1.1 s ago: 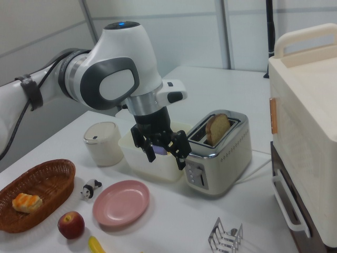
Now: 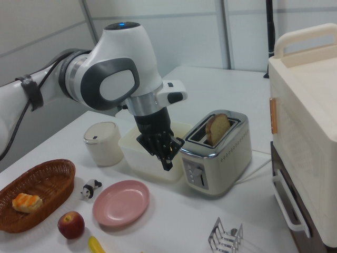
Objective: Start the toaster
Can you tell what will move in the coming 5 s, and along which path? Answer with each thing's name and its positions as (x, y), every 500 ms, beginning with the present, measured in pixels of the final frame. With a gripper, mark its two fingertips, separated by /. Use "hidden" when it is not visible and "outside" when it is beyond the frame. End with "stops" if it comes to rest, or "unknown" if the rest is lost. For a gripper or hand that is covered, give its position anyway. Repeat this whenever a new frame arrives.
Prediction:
toaster lever: (197, 172) (197, 172) (197, 172) (197, 172) (197, 173) (198, 176) (198, 178) (199, 180) (200, 183) (201, 185) (201, 186)
slice of bread: (218, 130) (218, 130) (218, 130) (218, 130) (218, 131) (218, 133) (218, 135) (219, 137) (219, 139) (220, 140) (220, 142)
gripper: (170, 168)/(169, 168) (171, 172)/(171, 172) (186, 173)/(186, 173) (196, 173)/(196, 173) (195, 176)/(195, 176) (196, 176)/(196, 176) (195, 179)/(195, 179) (199, 179)/(199, 179) (200, 183)/(199, 183) (200, 184)/(200, 184) (200, 186)/(200, 186)

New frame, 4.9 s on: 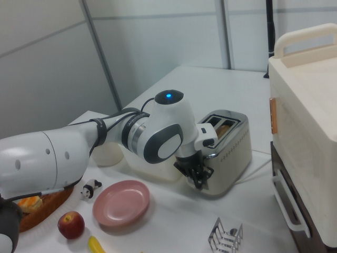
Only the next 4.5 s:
toaster lever: (201, 186) (201, 187) (201, 187) (201, 186) (200, 182) (198, 175) (198, 174) stops
slice of bread: (220, 142) (220, 142) (220, 142) (220, 142) (220, 139) (219, 134) (218, 132) stops
gripper: (200, 186)/(200, 186) (200, 186)/(200, 186) (200, 187)/(200, 186) (201, 186)/(200, 186) (201, 184)/(201, 184) (197, 176)/(197, 176) (186, 167)/(186, 167) (178, 164)/(175, 163) (180, 162)/(163, 158) (182, 164)/(156, 157)

